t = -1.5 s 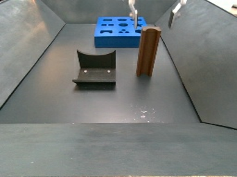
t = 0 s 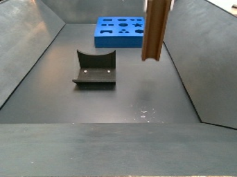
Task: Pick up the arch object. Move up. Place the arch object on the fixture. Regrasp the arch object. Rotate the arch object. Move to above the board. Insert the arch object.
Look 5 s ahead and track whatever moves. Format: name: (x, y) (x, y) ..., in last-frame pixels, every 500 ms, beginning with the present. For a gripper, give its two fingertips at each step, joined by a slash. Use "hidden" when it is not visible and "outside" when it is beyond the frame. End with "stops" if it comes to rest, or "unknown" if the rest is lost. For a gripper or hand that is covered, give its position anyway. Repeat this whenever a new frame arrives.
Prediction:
brown arch peg: (155, 27) (160, 6) (150, 0) (140, 0) hidden hidden hidden hidden (110, 0) (106, 0) (104, 1)
gripper: (149, 11)/(165, 11) outside outside outside outside outside outside outside outside outside outside

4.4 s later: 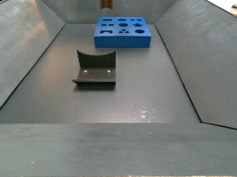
brown arch peg: (106, 0) (104, 0) (104, 4) (105, 7) (104, 10) (104, 12) (107, 12) (106, 12) (105, 14) (106, 19) (107, 23)
gripper: outside outside outside outside outside outside outside outside outside (100, 5)/(110, 5) (101, 12)/(111, 12)

